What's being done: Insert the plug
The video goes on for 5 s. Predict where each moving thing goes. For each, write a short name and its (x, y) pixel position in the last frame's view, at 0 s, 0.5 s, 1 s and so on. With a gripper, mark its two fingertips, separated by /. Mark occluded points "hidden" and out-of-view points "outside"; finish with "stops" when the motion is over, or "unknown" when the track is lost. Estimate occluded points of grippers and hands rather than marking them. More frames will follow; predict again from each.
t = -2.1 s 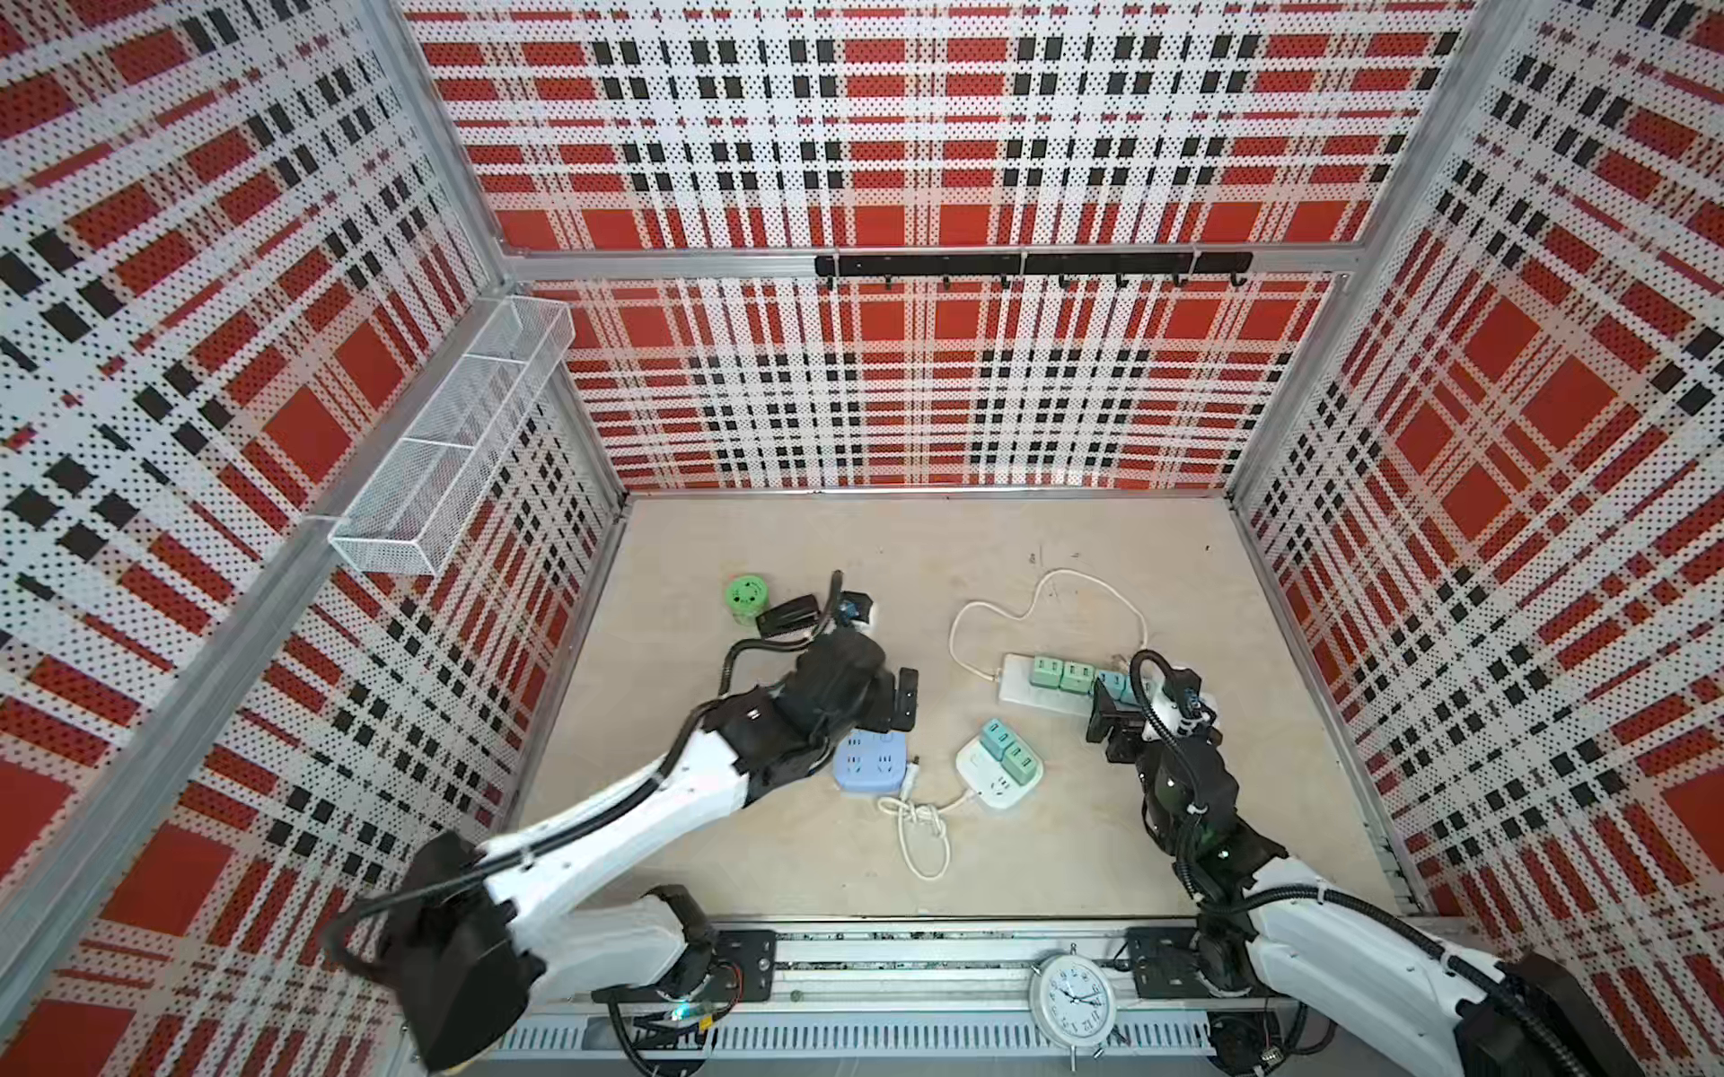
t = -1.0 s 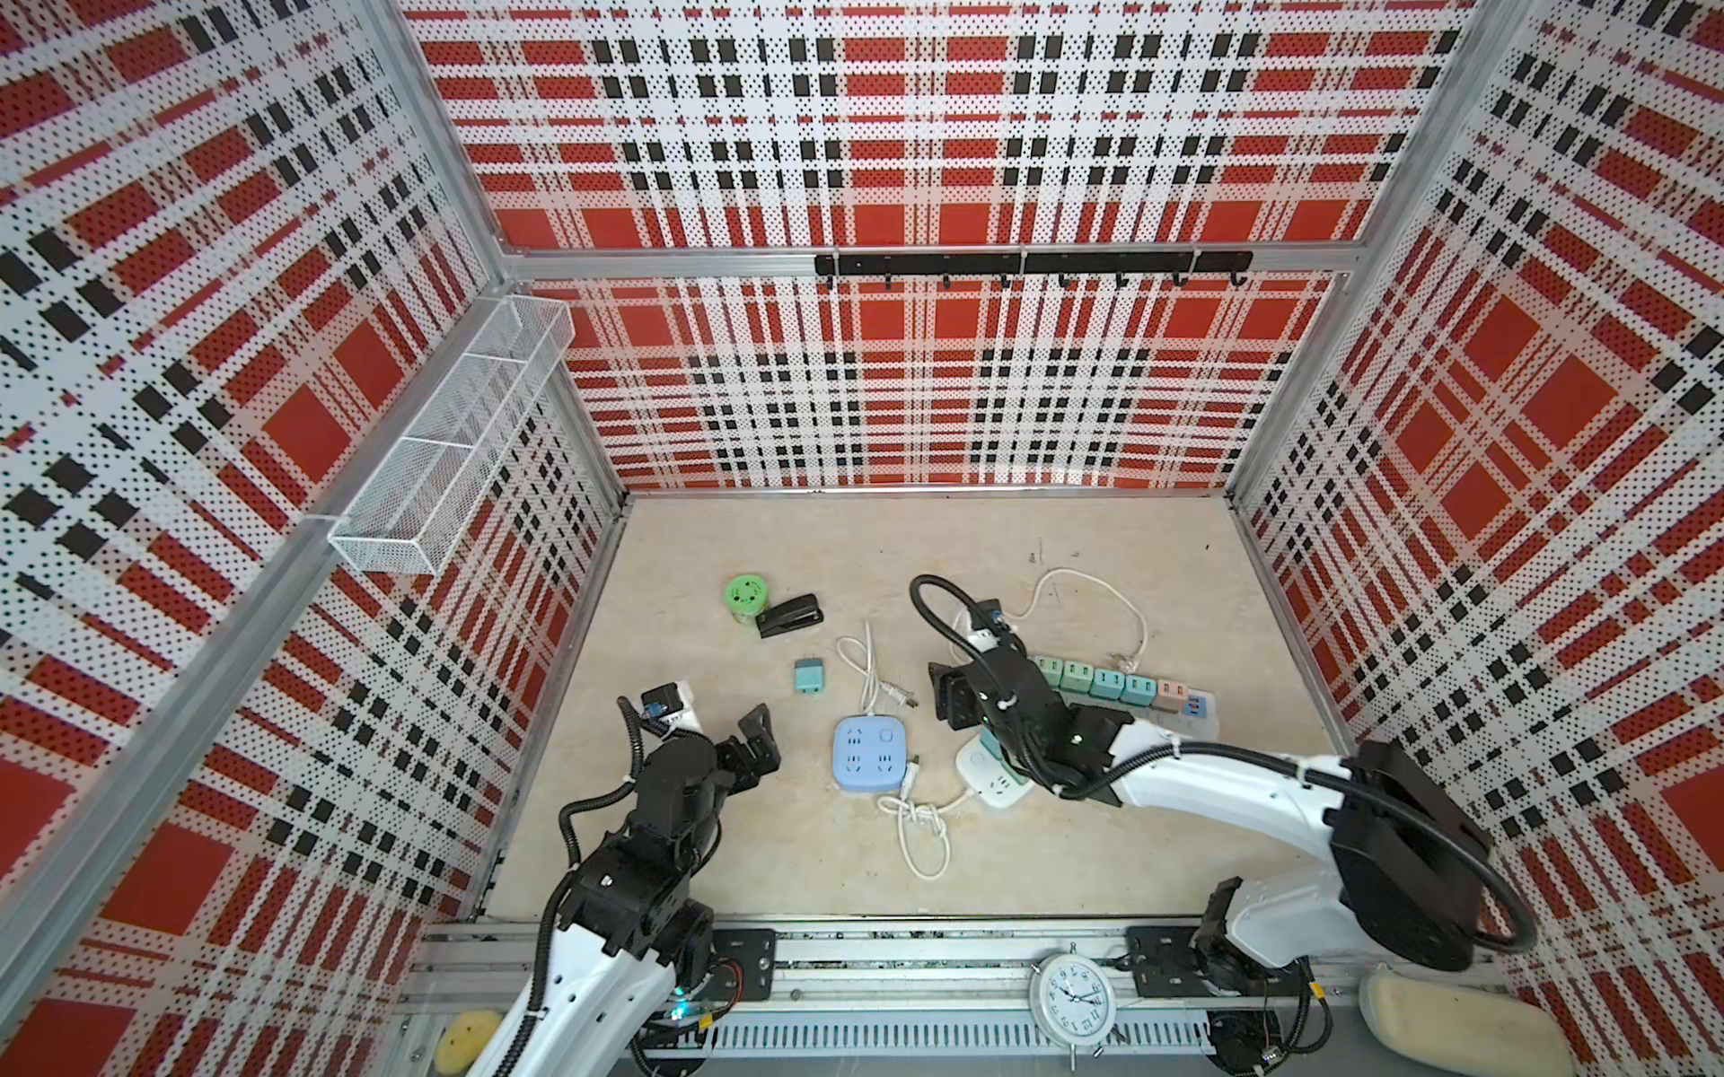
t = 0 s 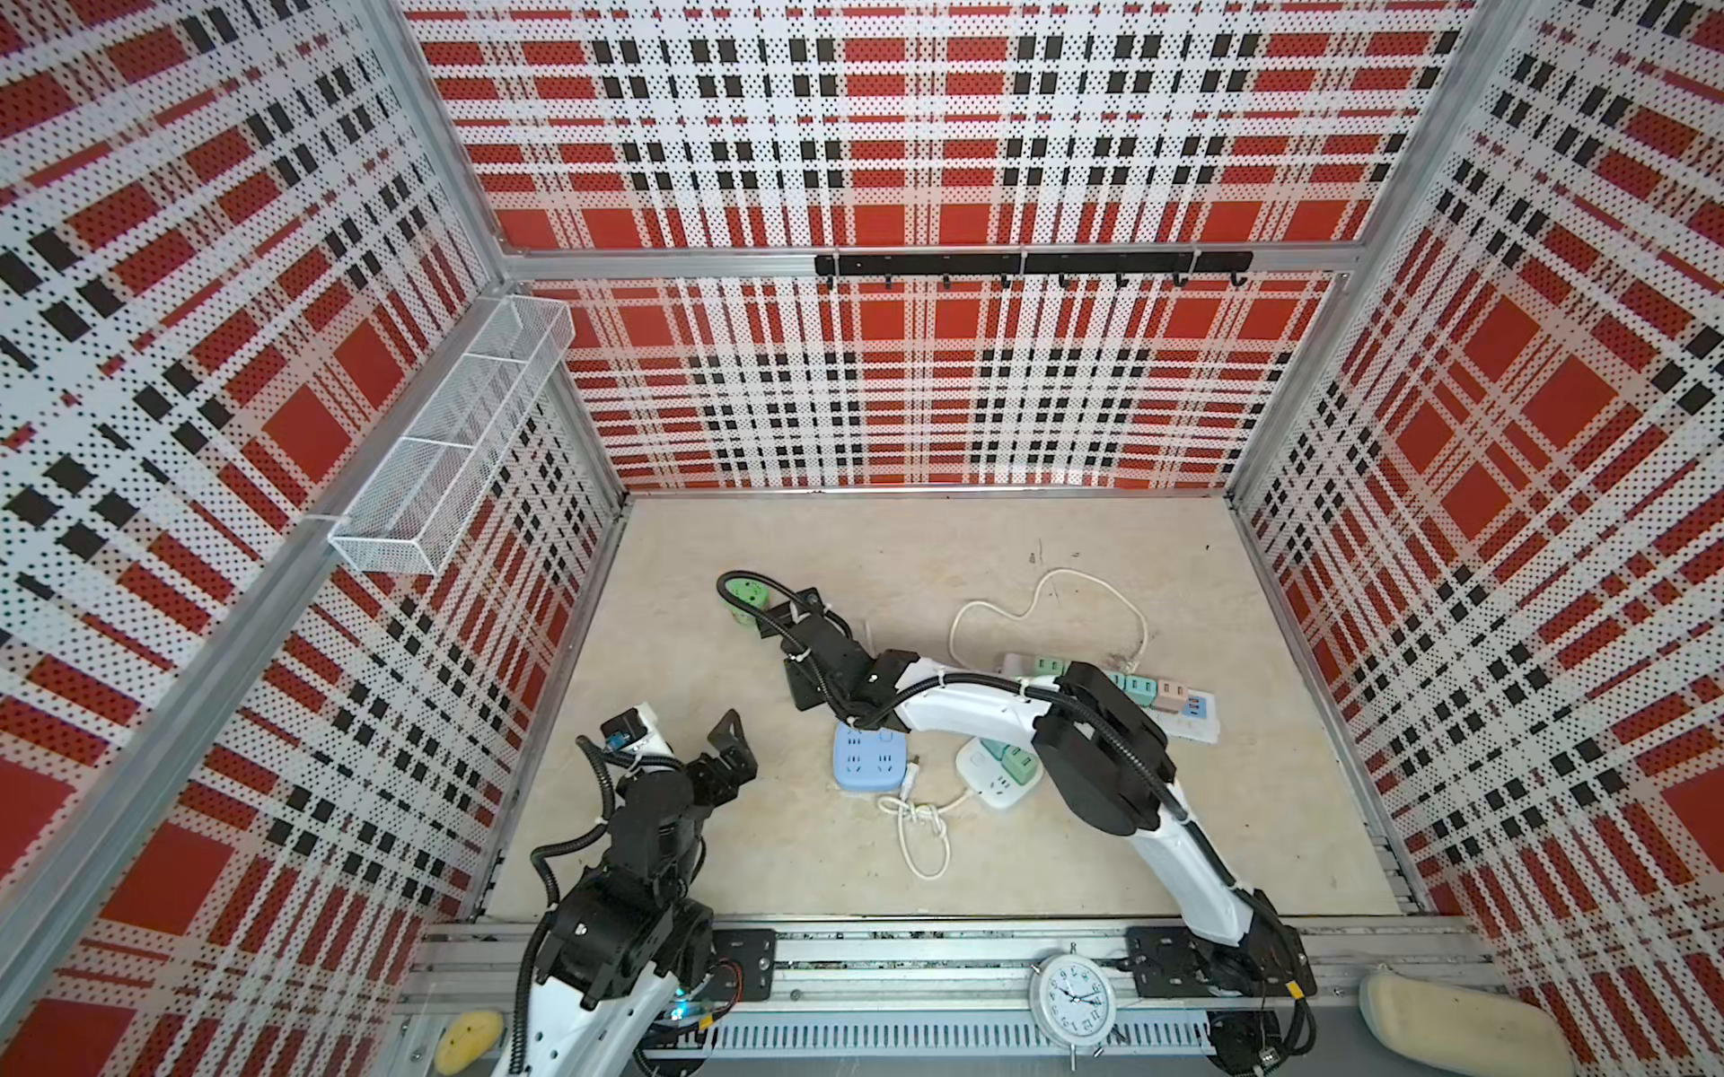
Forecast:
teal plug adapter: hidden hidden (827, 700) hidden hidden hidden (776, 778) stops
robot's left gripper: (671, 747)/(734, 717) (670, 749)/(732, 718) (672, 749)/(734, 719) (675, 749)/(736, 720) (658, 762)/(719, 728) (640, 778)/(699, 735) stops
robot's right gripper: (793, 664)/(822, 653) (793, 648)/(814, 641) (815, 661)/(839, 654) (793, 700)/(828, 692) (762, 726)/(798, 716) (757, 759)/(792, 746) (768, 774)/(804, 755) (772, 774)/(791, 723) (774, 800)/(783, 749) (780, 795)/(786, 760) (769, 792)/(775, 764)

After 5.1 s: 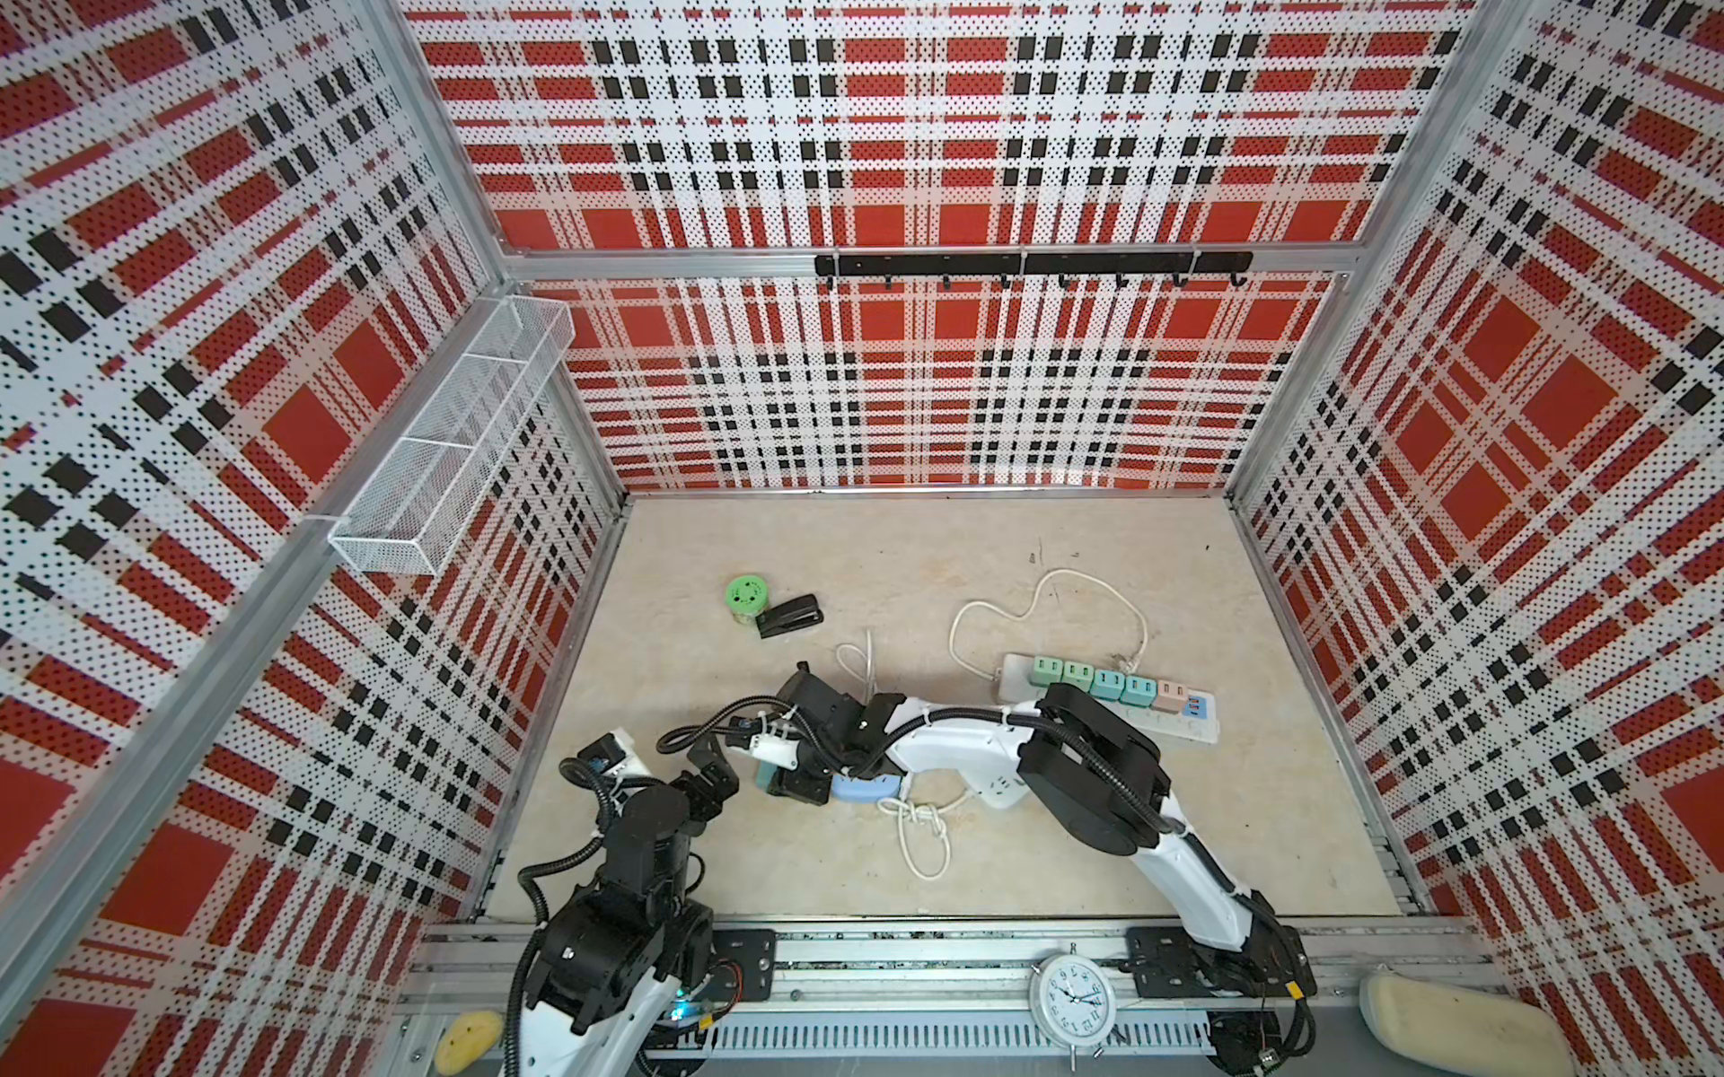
teal plug adapter: (768, 773) (825, 740) (908, 743) hidden hidden hidden (972, 788) (970, 777) hidden hidden hidden
robot's left gripper: (648, 775)/(710, 736) (665, 764)/(728, 734) (734, 729)/(790, 725) (856, 732)/(902, 761) (929, 745)/(975, 787) (942, 745)/(989, 786) (950, 753)/(989, 788) (978, 761)/(991, 772) (908, 703)/(922, 714) (908, 748)/(913, 767) (904, 762)/(903, 781)
robot's right gripper: (770, 792)/(776, 765) (797, 754)/(808, 725) (906, 765)/(923, 734) (962, 779)/(981, 750) (970, 788)/(988, 759) (956, 799)/(973, 768) (953, 799)/(970, 767) (955, 791)/(974, 760) (988, 795)/(1038, 735) (1080, 716)/(1144, 697) (1071, 720)/(1135, 706)

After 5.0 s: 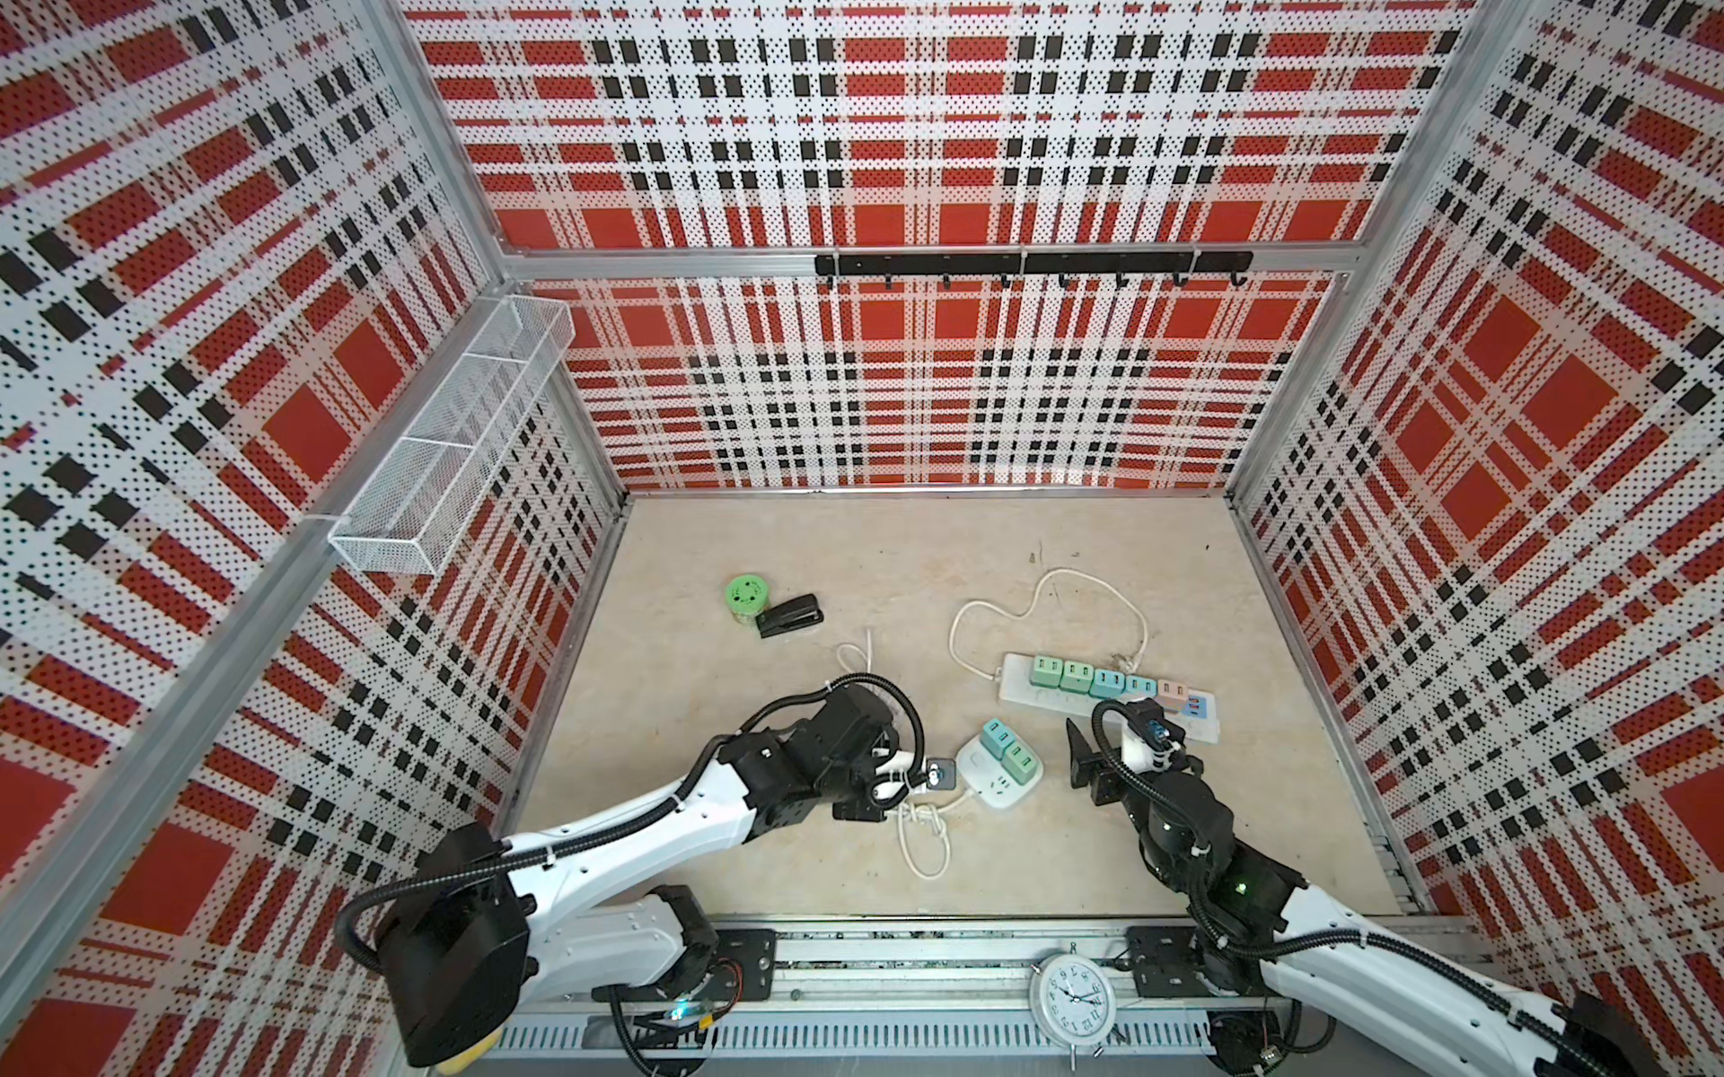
robot's left gripper: (904, 762)/(903, 781) (899, 763)/(897, 782) (898, 755)/(897, 774) (896, 759)/(895, 778) (893, 759)/(892, 778) (898, 751)/(899, 769) (903, 746)/(904, 763) (888, 687)/(902, 759) (723, 634)/(798, 654) (674, 671)/(745, 668) (693, 638)/(760, 640)
robot's right gripper: (1071, 720)/(1135, 706) (1082, 706)/(1146, 696) (1078, 710)/(1141, 700) (1079, 709)/(1142, 699) (1078, 710)/(1141, 699) (1078, 710)/(1140, 698) (1078, 710)/(1140, 699) (1081, 709)/(1152, 700) (1177, 634)/(1260, 658) (1189, 661)/(1260, 687) (1170, 632)/(1238, 652)

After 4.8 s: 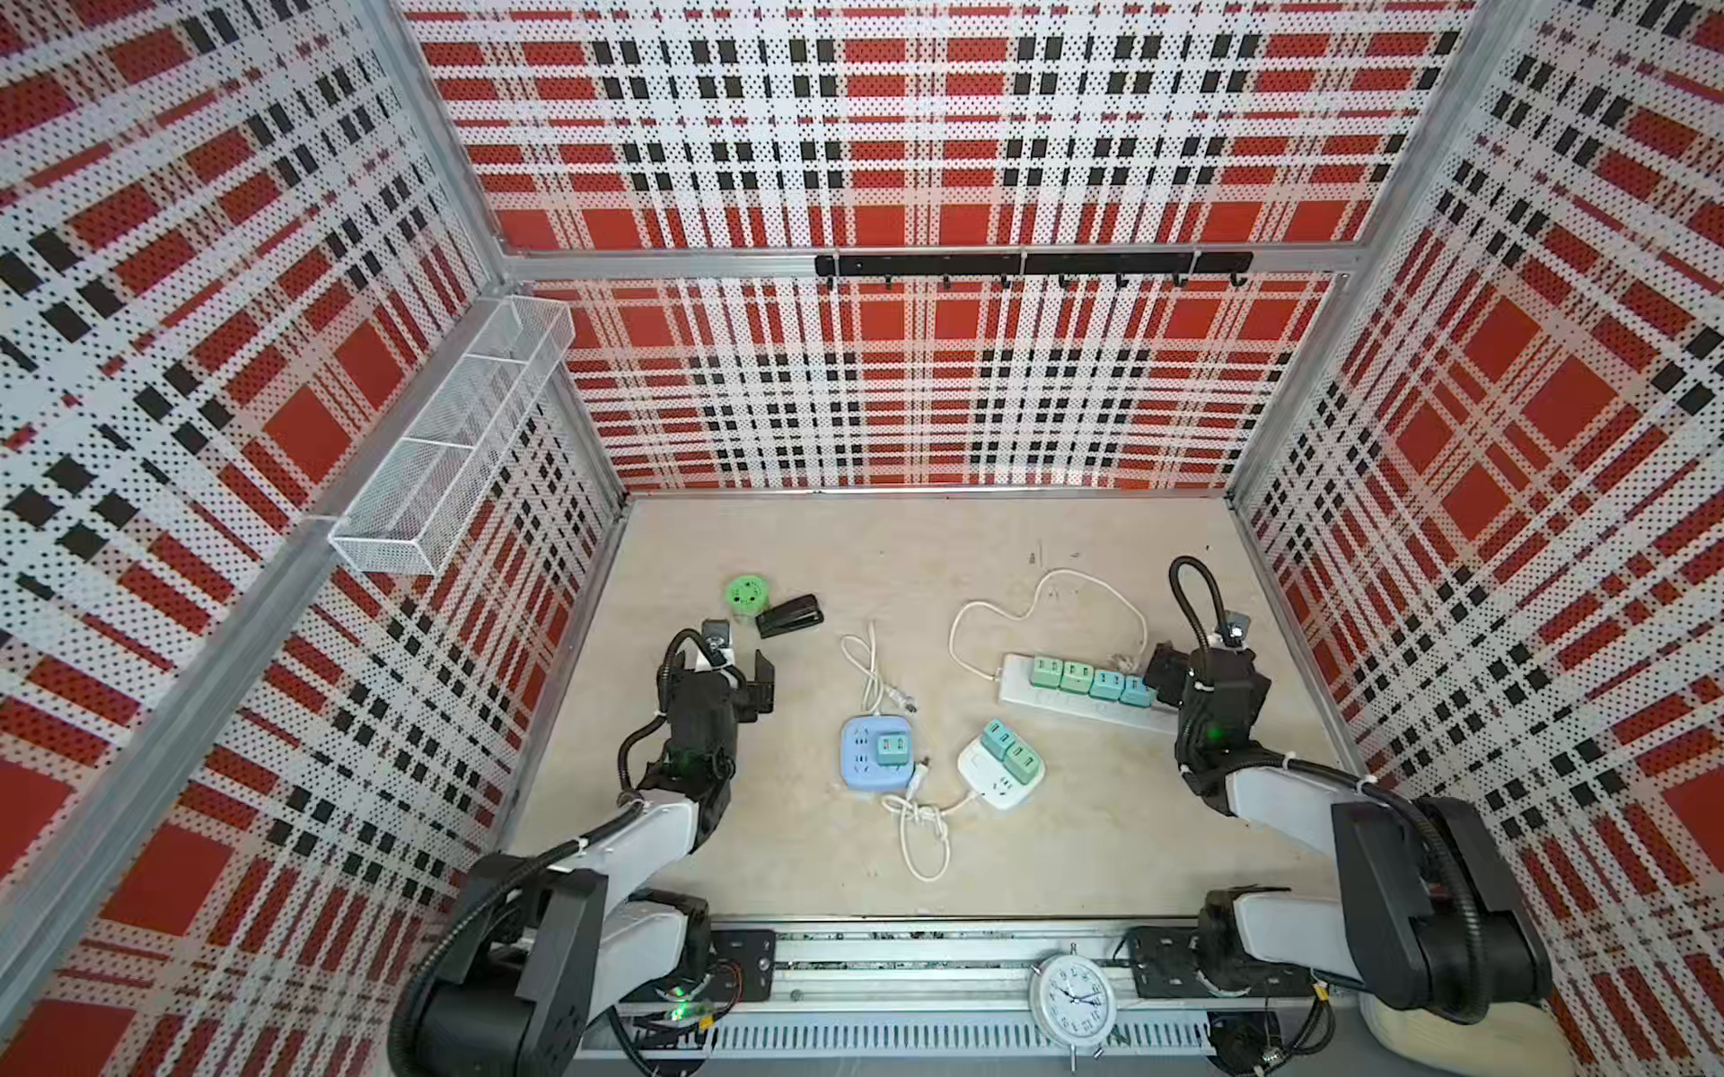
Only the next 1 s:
robot's left gripper: (686, 655)/(754, 655) (700, 638)/(765, 640) (712, 621)/(775, 627)
robot's right gripper: (1172, 646)/(1240, 668) (1153, 626)/(1221, 639) (1140, 626)/(1207, 634)

